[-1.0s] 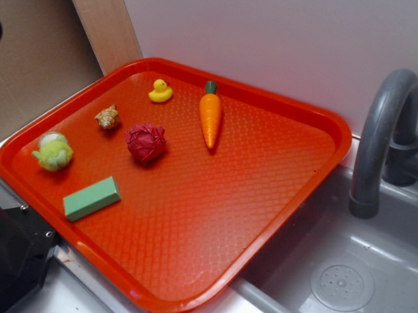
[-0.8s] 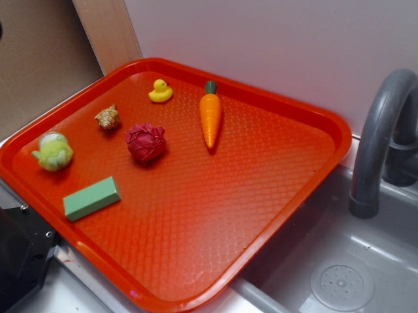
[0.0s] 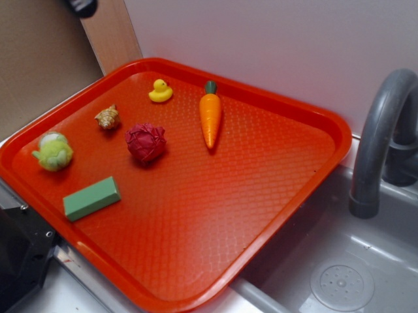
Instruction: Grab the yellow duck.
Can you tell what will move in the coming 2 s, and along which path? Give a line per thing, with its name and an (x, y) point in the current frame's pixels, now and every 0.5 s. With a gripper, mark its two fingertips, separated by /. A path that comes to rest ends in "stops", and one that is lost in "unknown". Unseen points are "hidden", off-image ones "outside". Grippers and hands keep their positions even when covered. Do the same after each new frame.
robot's right gripper: outside/(87, 9) outside/(131, 12) (128, 44)/(162, 56) (141, 85)/(174, 97) (149, 86)/(177, 96)

